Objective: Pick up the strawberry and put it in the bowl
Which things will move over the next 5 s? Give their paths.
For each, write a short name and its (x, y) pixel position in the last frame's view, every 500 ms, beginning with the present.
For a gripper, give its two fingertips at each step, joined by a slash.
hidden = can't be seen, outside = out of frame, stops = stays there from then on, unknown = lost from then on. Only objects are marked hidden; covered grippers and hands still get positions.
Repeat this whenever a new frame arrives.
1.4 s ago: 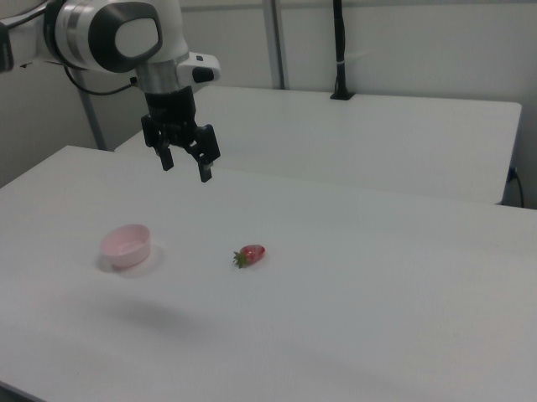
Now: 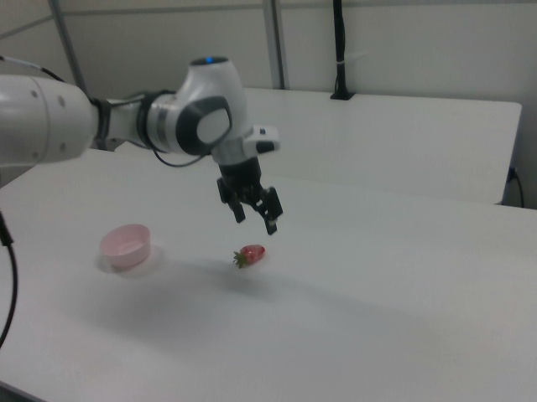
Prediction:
red strawberry: (250, 255) (253, 254) (257, 252) (260, 250) (260, 234) (259, 205) (258, 176) (198, 194) (137, 214) (123, 233) (126, 245)
gripper: (273, 232)/(244, 222) (272, 261)/(249, 249) (269, 261)/(249, 249) (270, 258)/(255, 249) (271, 253)/(258, 247) (273, 233)/(261, 229) (272, 180)/(258, 176) (189, 177)/(176, 175) (135, 210)/(121, 209) (135, 241)/(120, 239) (163, 211)/(138, 205)

